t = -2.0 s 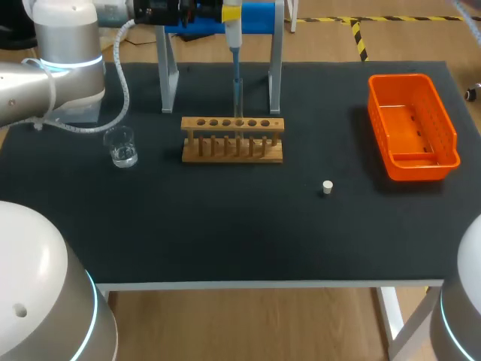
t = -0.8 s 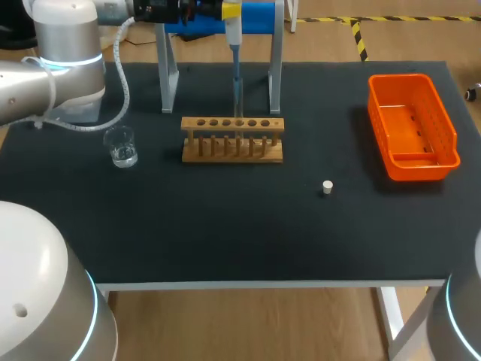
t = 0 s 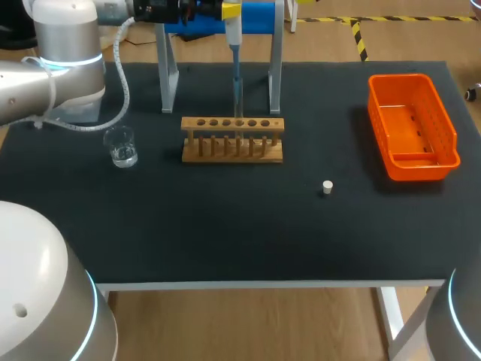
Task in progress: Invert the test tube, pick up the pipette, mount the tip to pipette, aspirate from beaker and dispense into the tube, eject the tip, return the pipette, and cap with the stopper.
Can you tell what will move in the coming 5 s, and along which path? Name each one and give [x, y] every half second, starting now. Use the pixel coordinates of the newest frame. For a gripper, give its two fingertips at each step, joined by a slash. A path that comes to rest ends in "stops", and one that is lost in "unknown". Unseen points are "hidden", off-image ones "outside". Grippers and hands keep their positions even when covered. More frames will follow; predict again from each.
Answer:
robot's right gripper: outside [295, 26]/[295, 1] [299, 84]/[297, 59] [277, 99]/[274, 74] [256, 103]/[250, 78] [242, 110]/[235, 86] [236, 114]/[233, 89] stops

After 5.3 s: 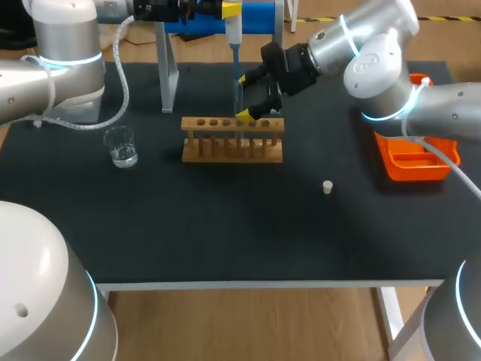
white and blue pipette: [234, 22] [234, 20] [234, 18] [234, 14] [235, 8] [236, 3] [235, 0] [230, 7] [224, 26] [219, 45] [221, 61]
clear pipette tip: [237, 91] [237, 89] [236, 88] [236, 84] [236, 79] [236, 73] [232, 66] [225, 71] [221, 99] [219, 125] [224, 141]
robot's left gripper: outside/[242, 5] outside/[242, 3] outside/[242, 2] outside outside outside outside outside outside [226, 24]/[227, 31] [229, 38]/[230, 46]

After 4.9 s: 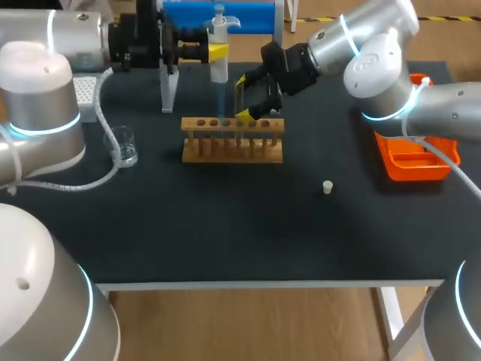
white and blue pipette: [219, 60] [226, 62] stops
robot's left gripper: [228, 38]/[229, 46] [235, 39]/[236, 47] [238, 42]/[239, 50] stops
robot's right gripper: [236, 118]/[233, 92] [236, 118]/[233, 92] [236, 118]/[233, 92] [241, 113]/[238, 85] [271, 97]/[268, 67] [286, 86]/[279, 55] [258, 82]/[252, 53] [242, 83]/[239, 55] [230, 86]/[229, 56] [221, 85]/[222, 55] [217, 78]/[217, 59]

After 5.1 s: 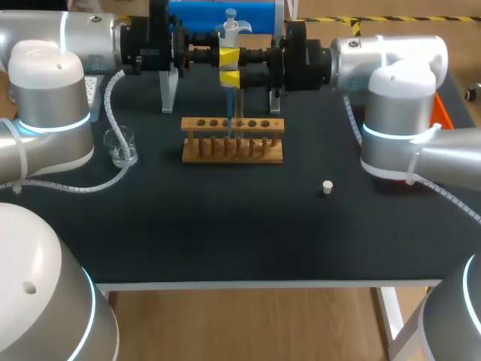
white and blue pipette: [229, 65] [229, 65] [231, 64] [243, 59] [289, 41] [351, 30] [394, 36] [421, 44] [439, 51] [450, 58] [452, 60]
clear pipette tip: [229, 146] [229, 146] [231, 145] [243, 139] [282, 119] [335, 105] [375, 108] [400, 114] [415, 121] [424, 126] [425, 127]
robot's left gripper: [238, 42]/[239, 50] [238, 42]/[239, 50] [238, 42]/[239, 50] [237, 35]/[240, 58] stops
robot's right gripper: [217, 75]/[217, 60] [216, 74]/[216, 61] [215, 72]/[215, 64] [225, 68]/[225, 60] [274, 49]/[273, 41] [339, 37]/[337, 30] [385, 46]/[383, 39] [407, 54]/[404, 47] [424, 60]/[420, 53] [439, 66]/[434, 59] [440, 70]/[434, 63]

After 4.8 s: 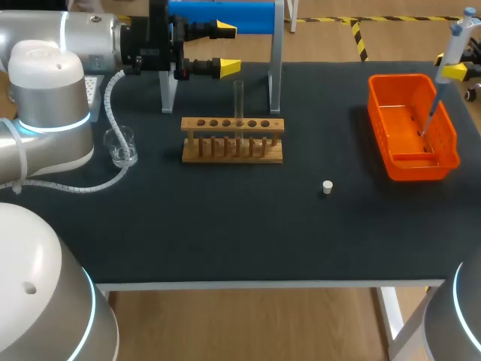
robot's left gripper: [237, 32]/[241, 61] [237, 32]/[241, 61] [237, 32]/[241, 61] [255, 24]/[262, 51] outside/[342, 23] outside/[382, 12] [378, 3]/[378, 4] [397, 3]/[397, 3] [428, 6]/[428, 6] [449, 11]/[449, 11] [457, 13]/[457, 13]

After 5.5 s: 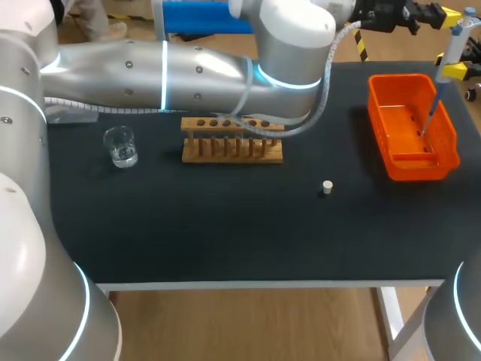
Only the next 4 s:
clear pipette tip: [425, 127] [425, 128] [427, 129] [416, 144] [404, 160] stops
robot's left gripper: [461, 16]/[461, 16] [463, 20]/[463, 20] [461, 22]/[461, 22] [462, 24]/[462, 24] [462, 27]/[462, 27] [462, 12]/[462, 12] [455, 6]/[455, 6] [428, 4]/[428, 4] outside/[390, 16]

